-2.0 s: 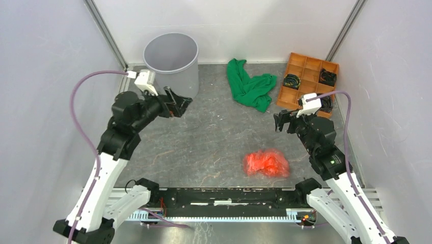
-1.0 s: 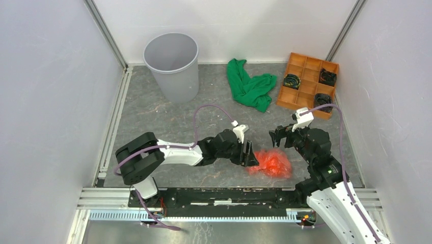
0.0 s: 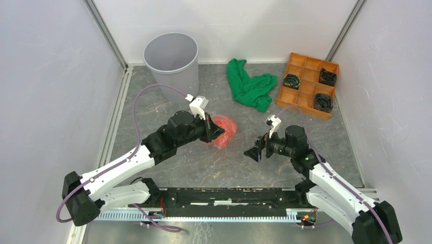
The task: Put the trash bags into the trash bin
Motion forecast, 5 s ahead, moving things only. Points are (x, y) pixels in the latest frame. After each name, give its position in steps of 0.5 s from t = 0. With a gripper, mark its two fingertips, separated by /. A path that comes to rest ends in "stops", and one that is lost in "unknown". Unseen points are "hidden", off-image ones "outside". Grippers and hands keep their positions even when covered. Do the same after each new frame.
red plastic trash bag: (222, 131) (225, 141) (230, 142) (225, 134) (234, 138) (236, 121) (235, 126) (241, 131) (244, 131) (234, 132) (222, 135)
robot's left gripper: (224, 130)/(224, 130) (225, 133)/(225, 133) (225, 129)/(225, 129) (206, 121)/(209, 121) (200, 130)/(201, 130) (199, 127)/(211, 129) (198, 129)/(215, 132) (213, 142)/(224, 143) (224, 139)/(224, 139) (217, 134)/(217, 134) (212, 136)/(212, 136)
robot's right gripper: (244, 152)/(254, 143) (235, 143)/(242, 133) (236, 128)/(236, 128) (247, 121)/(247, 121) (249, 119)/(249, 119) (235, 110)/(235, 110) (249, 116)/(249, 116) (257, 122)/(257, 122) (259, 124)/(260, 123) (262, 128)/(276, 122) (244, 121)/(256, 108)

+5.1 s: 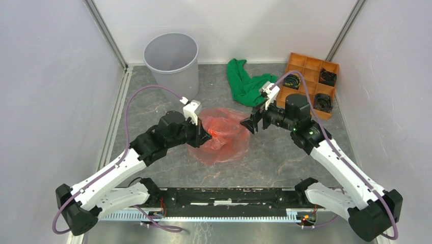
red plastic trash bag: (220, 135) (220, 137) (227, 131) (262, 76) (264, 85) (239, 108) (228, 115) (224, 116) (224, 118) (227, 118) (237, 109)
robot's left gripper: (212, 137)/(212, 137) (213, 130)/(213, 130) (219, 117)/(219, 117) (234, 58)/(234, 58) (221, 120)/(221, 120) (194, 124)/(194, 124) (185, 129)/(185, 129) (183, 130)/(183, 130) (181, 130)/(181, 130) (183, 131)/(183, 131) (190, 120)/(190, 120)
robot's right gripper: (241, 121)/(253, 108) (235, 117)/(244, 109) (258, 100)/(277, 92) (276, 98)/(299, 92) (269, 107)/(290, 102) (264, 124)/(283, 118) (259, 121)/(277, 114) (243, 131)/(252, 122) (250, 114)/(265, 105) (250, 103)/(263, 96) (280, 86)/(280, 86)

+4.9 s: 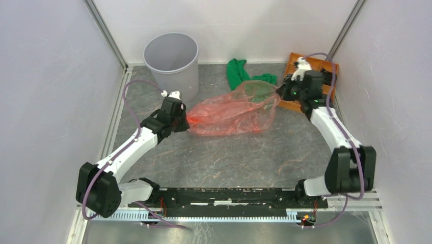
red plastic trash bag: (238, 112) (232, 91) (228, 118) (222, 126) (223, 126) (221, 126) (225, 126) (230, 124) (245, 95) (241, 104) (237, 130)
robot's left gripper: (187, 125)/(187, 125) (172, 110)/(191, 107) (180, 121)/(196, 121) (199, 132)/(212, 134) (202, 141)/(218, 145) (194, 140)/(210, 143) (190, 146)/(207, 147) (203, 150)/(215, 151) (225, 75)/(225, 75) (202, 138)/(202, 138) (199, 123)/(199, 123)
robot's right gripper: (276, 90)/(276, 90) (245, 107)/(245, 107) (205, 150)/(209, 144) (224, 145)/(236, 129) (256, 134)/(272, 127) (240, 136)/(251, 121) (241, 121)/(241, 121) (256, 128)/(256, 128) (269, 77)/(269, 77) (263, 126)/(263, 126) (263, 121)/(263, 121)

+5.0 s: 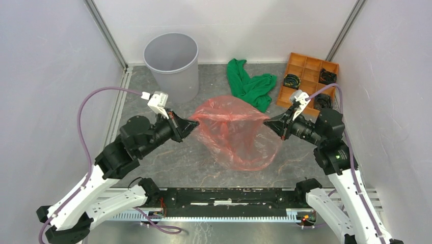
red plastic trash bag: (236, 132) (238, 136) (240, 138) (242, 139) (256, 137) (268, 132) (270, 128) (271, 116) (285, 86) (244, 48) (215, 65)
grey trash bin: (172, 66) (172, 66) (172, 66) (172, 66) (172, 66) (172, 66) (169, 75) (193, 99) (203, 107) stops
robot's left gripper: (199, 122)/(199, 122) (233, 115)/(233, 115) (243, 105)/(243, 105) (226, 90)/(241, 92) (187, 56)/(208, 55) (191, 56)/(204, 59) (195, 62)/(196, 62) (221, 95)/(221, 96) (225, 107)/(240, 116) (173, 94)/(191, 105) (160, 93)/(179, 101)
robot's right gripper: (264, 121)/(264, 121) (247, 119)/(248, 118) (230, 121)/(243, 110) (239, 117)/(239, 117) (264, 118)/(264, 118) (267, 115)/(267, 115) (269, 110)/(269, 110) (284, 90)/(284, 90) (284, 57)/(284, 57) (209, 44)/(209, 44) (226, 34)/(226, 34)

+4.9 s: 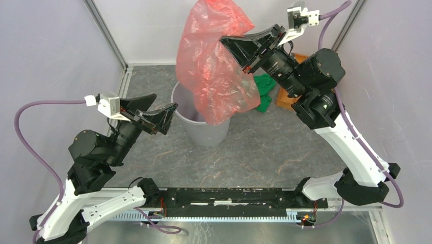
red plastic trash bag: (215, 63) (211, 81) (213, 82) (213, 87) (207, 98) (212, 95) (221, 95) (222, 96) (223, 94) (220, 96) (219, 96)
grey trash bin: (203, 107) (203, 107) (205, 107) (205, 107) (205, 107) (209, 106) (219, 103) stops
robot's left gripper: (158, 93)/(178, 101) (169, 89)/(191, 94) (184, 88)/(198, 87) (167, 90)/(187, 93) (170, 94)/(190, 93) (175, 108)/(190, 106) (187, 106)/(203, 103) (197, 72)/(207, 65) (188, 87)/(196, 81) (203, 80)/(213, 73) (215, 77)/(215, 77)
robot's right gripper: (223, 35)/(223, 35) (233, 48)/(233, 48) (234, 46)/(234, 46) (217, 58)/(217, 58) (198, 89)/(198, 89) (210, 79)/(210, 79) (219, 86)/(219, 86) (216, 87)/(216, 87) (221, 86)/(221, 86) (215, 88)/(215, 88) (210, 98)/(214, 93)

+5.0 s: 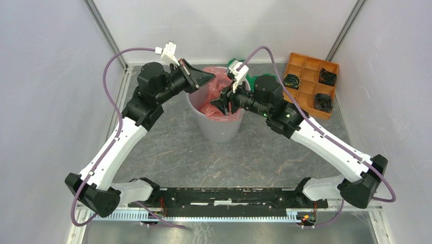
red plastic trash bag: (219, 96) (223, 92) (222, 95) (219, 95) (217, 94) (219, 94) (219, 89) (216, 85) (217, 91) (217, 91) (214, 93)
robot's left gripper: (215, 75)/(215, 75) (210, 67)/(210, 67) (204, 75)/(204, 75) (187, 77)/(187, 77) (163, 86)/(181, 81) (186, 105)/(196, 98) (181, 84)/(182, 84) (175, 79)/(177, 79) (184, 97)/(185, 97) (185, 101)/(186, 101) (190, 110)/(190, 110)
robot's right gripper: (211, 100)/(218, 92) (228, 92)/(247, 78) (233, 92)/(254, 81) (245, 86)/(245, 86) (248, 74)/(248, 74) (249, 72)/(249, 72) (255, 68)/(255, 68) (247, 61)/(247, 61) (249, 79)/(250, 79) (252, 75)/(269, 69) (209, 95)/(214, 73)

